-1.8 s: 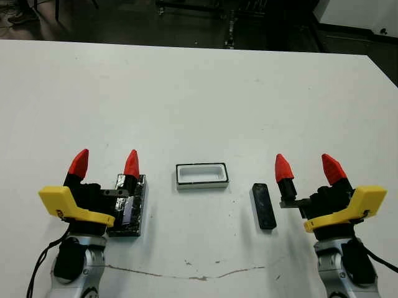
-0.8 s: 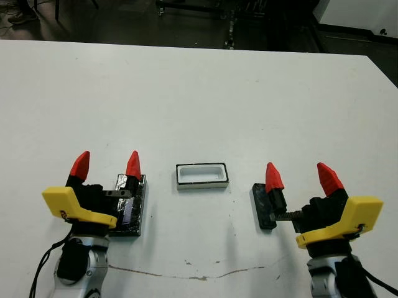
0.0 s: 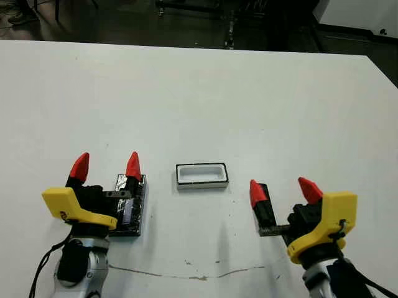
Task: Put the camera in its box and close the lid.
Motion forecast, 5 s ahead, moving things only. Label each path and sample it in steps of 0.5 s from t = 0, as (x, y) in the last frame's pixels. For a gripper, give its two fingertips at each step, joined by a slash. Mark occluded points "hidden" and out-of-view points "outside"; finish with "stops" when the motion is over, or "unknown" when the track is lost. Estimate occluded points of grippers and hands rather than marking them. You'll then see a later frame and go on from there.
small black camera: (264, 206) (264, 206) (264, 206) (264, 206) (264, 206) (267, 203) (277, 195) (286, 188) (312, 124) (265, 106) (236, 130)
right gripper: (252, 180)/(299, 178) (249, 189)/(295, 188) (247, 196)/(292, 195) (246, 202)/(290, 200) (245, 207)/(288, 205) (251, 205)/(287, 203) (263, 197)/(292, 197) (275, 190)/(297, 191) (299, 130)/(323, 128) (262, 117)/(277, 104) (237, 140)/(242, 122)

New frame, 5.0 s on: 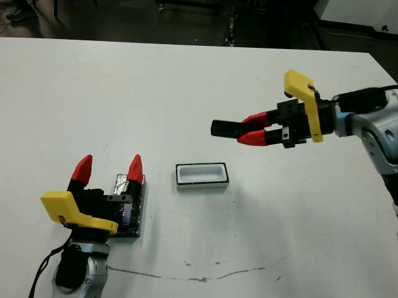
small black camera: (236, 130) (223, 141) (212, 152) (206, 162) (205, 171) (204, 171) (203, 171) (202, 171) stops
right gripper: (237, 140)/(242, 122) (226, 150)/(228, 133) (216, 160)/(215, 143) (211, 169)/(209, 153) (211, 178)/(208, 161) (211, 178)/(208, 162) (210, 178)/(207, 162) (209, 178)/(206, 162) (207, 179)/(203, 163) (204, 179)/(201, 163) (201, 184)/(196, 164)

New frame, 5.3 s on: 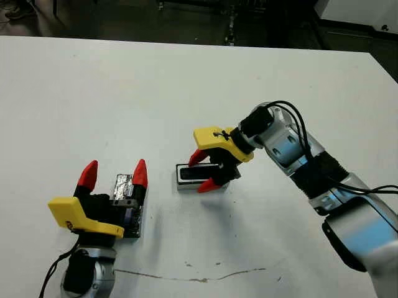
left gripper: (96, 160)/(143, 159) (96, 160)/(143, 159) (96, 160)/(143, 159) (95, 159)/(141, 158) (90, 157)/(138, 158) (93, 155)/(139, 158) (102, 154)/(144, 157) (103, 159)/(145, 162) (103, 167)/(145, 169) (102, 173)/(144, 175) (104, 176)/(145, 178)
right gripper: (198, 191)/(189, 165) (203, 183)/(193, 145) (232, 135)/(251, 100) (270, 126)/(296, 108) (288, 147)/(300, 143) (284, 159)/(288, 157) (275, 161)/(279, 160) (271, 163)/(275, 162) (268, 165)/(272, 163) (266, 166)/(270, 165) (264, 166)/(268, 165)

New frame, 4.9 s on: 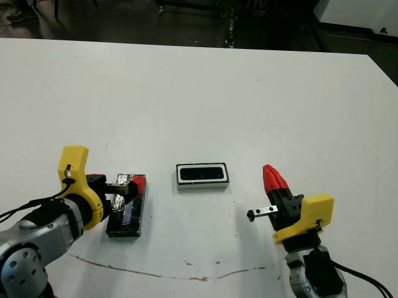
glossy black box lid: (127, 206) (127, 206) (127, 206) (127, 206) (127, 206) (127, 206) (121, 206) (119, 206) (121, 177) (132, 143) (151, 141)
left gripper: (103, 176)/(144, 178) (106, 179)/(148, 181) (109, 185)/(150, 191) (110, 188)/(151, 194) (111, 190)/(151, 197) (112, 192)/(151, 199) (108, 196)/(141, 199) (107, 196)/(139, 200) (110, 166)/(140, 179) (128, 126)/(150, 151) (153, 123)/(167, 153)

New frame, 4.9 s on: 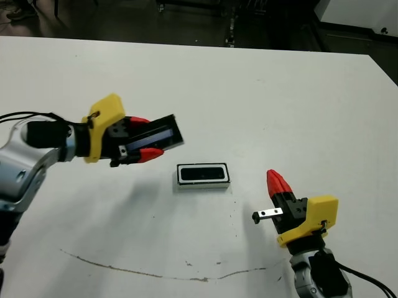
glossy black box lid: (148, 140) (164, 146) (168, 153) (172, 159) (176, 166) (182, 168) (190, 171) (200, 173) (202, 173) (201, 172) (197, 171)
left gripper: (150, 122)/(164, 151) (168, 129)/(179, 158) (171, 136)/(183, 164) (175, 143)/(186, 170) (178, 150)/(190, 176) (183, 153)/(194, 179) (192, 155)/(202, 183) (203, 157)/(212, 186) (207, 157)/(215, 186) (207, 156)/(213, 185) (203, 155)/(209, 184)

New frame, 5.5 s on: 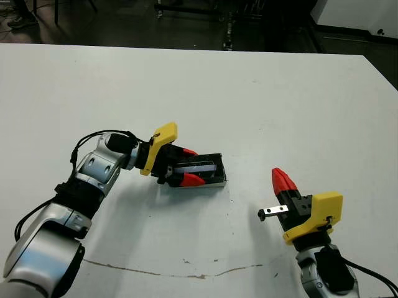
glossy black box lid: (193, 169) (188, 170) (187, 171) (193, 171) (199, 172) (203, 172) (207, 173) (210, 174) (211, 175) stops
left gripper: (198, 155)/(205, 183) (193, 155)/(201, 182) (192, 155)/(200, 182) (197, 156)/(206, 183) (202, 157)/(211, 184) (206, 158)/(215, 185) (209, 158)/(218, 186) (211, 159)/(220, 187) (213, 161)/(219, 190) (216, 162)/(219, 191) (218, 161)/(220, 192)

